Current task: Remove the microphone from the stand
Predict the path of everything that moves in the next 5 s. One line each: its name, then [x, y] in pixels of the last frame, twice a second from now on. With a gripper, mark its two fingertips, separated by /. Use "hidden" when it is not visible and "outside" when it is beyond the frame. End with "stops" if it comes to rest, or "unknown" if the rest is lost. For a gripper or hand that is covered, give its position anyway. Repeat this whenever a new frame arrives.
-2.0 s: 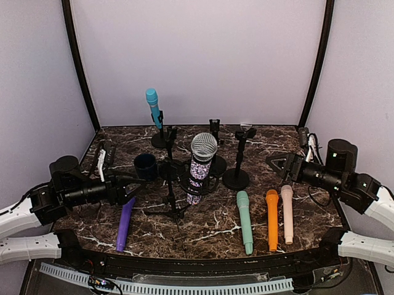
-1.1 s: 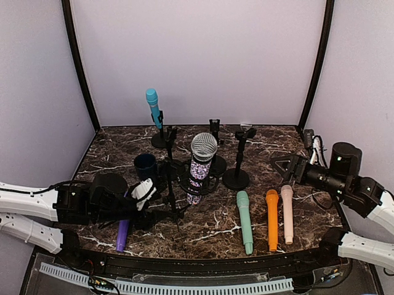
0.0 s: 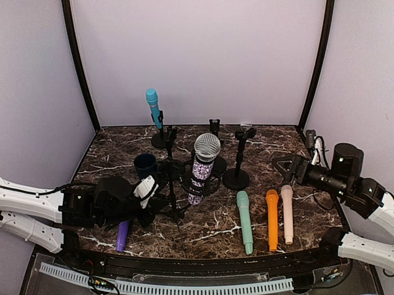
glitter microphone: [202, 168] [202, 168] [199, 201] [199, 202] [199, 202] [199, 202] [199, 201] [201, 199] [203, 197] [205, 193] [205, 189]
black tripod stand with shock mount: [185, 194] [185, 194] [186, 209] [187, 209] [187, 209] [187, 209] [187, 209] [187, 208] [188, 207] stops
left gripper: [171, 201]/[165, 187] [171, 200]/[167, 196] [166, 213]/[162, 209] [173, 200]/[170, 195] [181, 192]/[179, 188] [183, 190]/[181, 187] [184, 191]/[182, 187] [185, 189]/[183, 185] [185, 186]/[183, 183] stops
right gripper: [272, 162]/[275, 159] [270, 162]/[273, 160] [271, 162]/[274, 159] [245, 173]/[248, 170] [200, 191]/[208, 185] [190, 195]/[199, 187] [191, 193]/[201, 186] [190, 189]/[201, 183] [190, 184]/[201, 179] [193, 177]/[204, 172] [191, 172]/[203, 166]

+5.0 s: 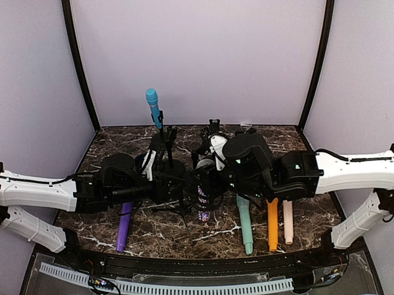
glitter microphone: [205, 189] [206, 183] [213, 166] [248, 151] [265, 181] [271, 204] [268, 211] [264, 212] [262, 215] [261, 218] [262, 219]
black tripod stand with shock mount: [190, 204] [190, 205] [190, 205] [190, 203] [190, 203] [190, 203] [190, 203] [191, 201] [192, 198] [188, 190] [191, 181]
left gripper: [187, 184]/[185, 181] [187, 184]/[185, 181] [187, 184]/[185, 181] [188, 185]/[186, 181] [180, 178]/[176, 172] [163, 197]/[156, 188] [170, 216]/[161, 205] [186, 215]/[177, 207] [191, 210]/[182, 205] [187, 202]/[180, 197] [190, 193]/[183, 188]
right gripper: [191, 173]/[203, 167] [190, 167]/[202, 162] [201, 147]/[211, 144] [247, 122]/[257, 120] [261, 151]/[270, 147] [266, 176]/[274, 171] [260, 181]/[270, 175] [253, 180]/[262, 175] [250, 183]/[260, 178] [248, 187]/[259, 182] [249, 191]/[260, 186]

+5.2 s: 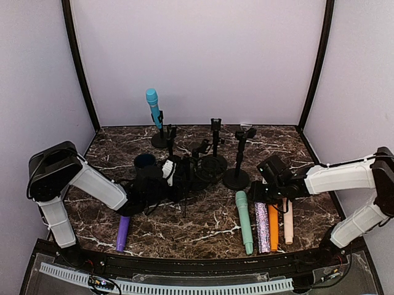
glitter microphone: [262, 220] [253, 222] stops
blue microphone: [155, 108] [155, 108] [155, 108] [155, 108] [155, 108] [155, 108] [154, 108] [147, 104] [132, 92] [127, 101] [136, 146]
black round-base stand: [161, 133] [161, 133] [161, 133] [161, 133] [161, 133] [161, 133] [160, 134] [153, 133] [142, 127] [144, 141] [154, 191]
mint green microphone: [244, 221] [237, 222] [229, 223] [221, 224] [216, 225] [211, 227] [208, 228] stops
left gripper: [191, 190]/[184, 185] [187, 187]/[180, 181] [171, 178]/[167, 165] [155, 150]/[155, 136] [155, 116]/[157, 109] [162, 105]/[163, 98] [159, 104]/[157, 97] [152, 98]/[150, 91] [137, 79]/[134, 74] [131, 82]/[125, 78] [140, 128]/[133, 122]
right gripper: [249, 192]/[260, 187] [244, 193]/[254, 184] [245, 183]/[252, 174] [248, 174]/[253, 167] [249, 171]/[255, 165] [251, 170]/[257, 163] [253, 168]/[259, 162] [256, 166]/[262, 160] [259, 165]/[264, 160] [262, 165]/[267, 161] [262, 166]/[266, 163]

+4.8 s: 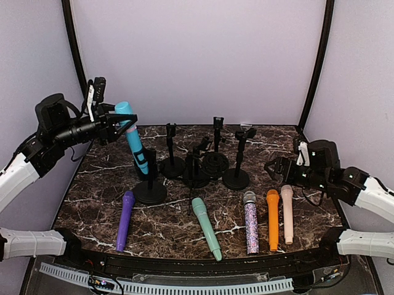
blue microphone: [132, 136] [145, 168] [152, 179] [150, 183] [143, 182] [141, 180] [140, 180] [139, 178] [144, 174] stops
black round-base stand: [150, 181] [164, 213] [168, 223] [168, 226] [165, 222] [164, 221] stops
left gripper: [137, 117]/[129, 112] [147, 150]/[140, 145] [155, 163]/[148, 158] [154, 168]/[147, 162] [151, 168]/[143, 162] [148, 169]/[140, 163] [145, 170]/[138, 164] [143, 170]/[137, 164] [143, 170]/[137, 163] [149, 167]/[143, 162] [154, 165]/[147, 160]
right gripper: [264, 166]/[268, 162] [257, 167]/[261, 165] [245, 171]/[249, 168] [240, 173]/[244, 170] [220, 176]/[230, 170] [190, 190]/[201, 183] [156, 209]/[165, 201] [154, 209]/[162, 203] stops

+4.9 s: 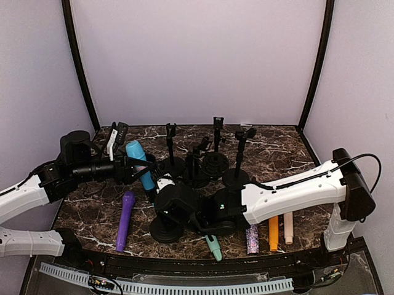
black round-base stand: [164, 218] [164, 218] [163, 219] [162, 219] [160, 219] [159, 219] [158, 217] [156, 216] [153, 216] stops
right gripper: [154, 209]/[162, 203] [153, 209]/[161, 203] [152, 210]/[160, 204] [151, 210]/[159, 204] [150, 209]/[158, 203] [150, 208]/[158, 202] [149, 206]/[157, 200] [148, 205]/[156, 199] [147, 205]/[155, 199] stops

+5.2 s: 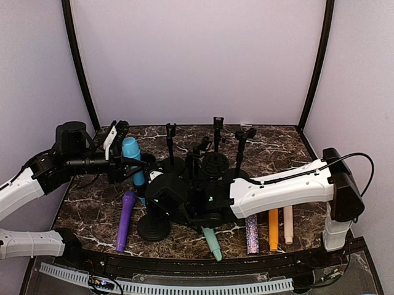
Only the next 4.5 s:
purple microphone: [125, 220] [125, 220] [125, 220] [117, 219] [107, 218] [98, 219] [87, 221] stops
left gripper: [147, 165]/[140, 160] [147, 161]/[141, 156] [146, 159]/[139, 155] [143, 159]/[136, 155] [139, 159]/[132, 154] [142, 156]/[135, 152] [142, 153]/[135, 149] [143, 155]/[136, 151] [143, 157]/[136, 153] [147, 154]/[140, 149]
right gripper: [145, 202]/[153, 196] [145, 201]/[153, 195] [145, 200]/[153, 194] [147, 206]/[154, 198] [150, 212]/[156, 203] [163, 219]/[172, 209] [154, 225]/[163, 215] [152, 217]/[161, 212] stops

